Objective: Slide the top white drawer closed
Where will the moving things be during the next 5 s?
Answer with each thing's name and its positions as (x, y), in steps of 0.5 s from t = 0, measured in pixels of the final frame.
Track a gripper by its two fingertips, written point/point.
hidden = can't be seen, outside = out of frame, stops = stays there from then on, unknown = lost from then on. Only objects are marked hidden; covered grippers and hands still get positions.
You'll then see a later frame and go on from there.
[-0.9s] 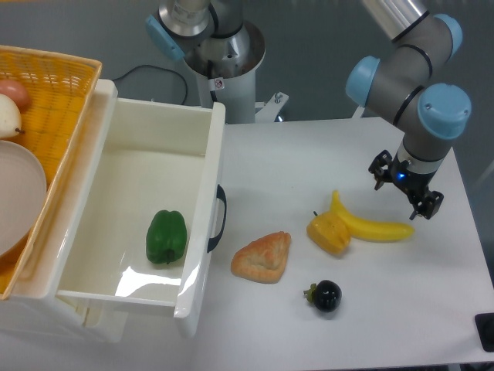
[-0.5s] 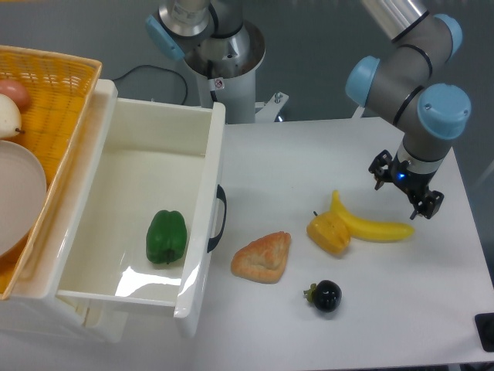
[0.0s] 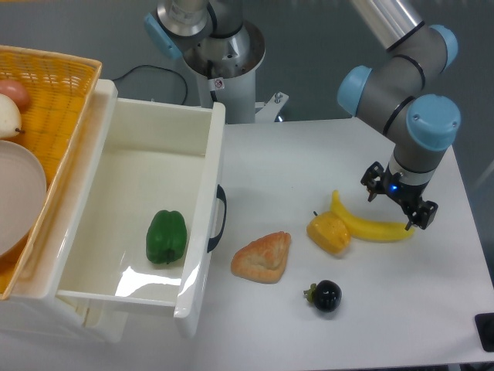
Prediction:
top white drawer: (144, 210) (144, 210) (144, 210) (144, 210) (144, 210) (144, 210) (144, 210) (142, 210) (137, 209) (126, 208) (114, 207)
green bell pepper: (166, 237) (166, 237) (166, 237) (166, 237) (166, 237) (166, 237) (166, 237) (165, 236) (161, 235) (152, 234) (140, 232)
gripper: (405, 228)/(371, 202) (387, 232)/(347, 213) (348, 241)/(309, 230) (285, 236)/(278, 234) (252, 230)/(252, 230) (247, 226)/(247, 226) (236, 216)/(236, 216) (228, 212)/(228, 212) (221, 209)/(221, 209) (215, 206)/(215, 206) (205, 203)/(205, 203)

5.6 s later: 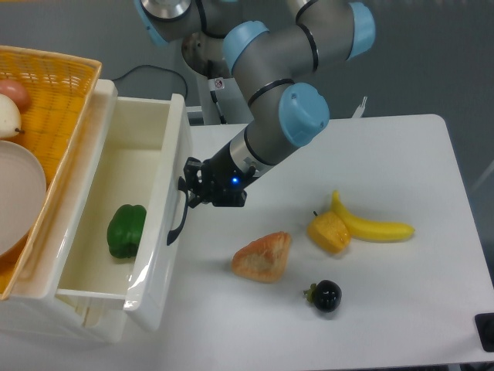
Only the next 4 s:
top white drawer: (100, 206) (83, 204) (66, 203) (48, 202) (34, 201) stops
green bell pepper: (127, 231) (113, 230) (99, 228) (84, 227) hidden hidden hidden hidden hidden
gripper: (191, 202)/(191, 202) (176, 201)/(176, 201) (163, 200)/(163, 200) (147, 198)/(147, 198) (134, 196)/(134, 196) (140, 199)/(137, 196) (238, 218)/(202, 198) (353, 212)/(309, 194) (417, 205)/(380, 179)

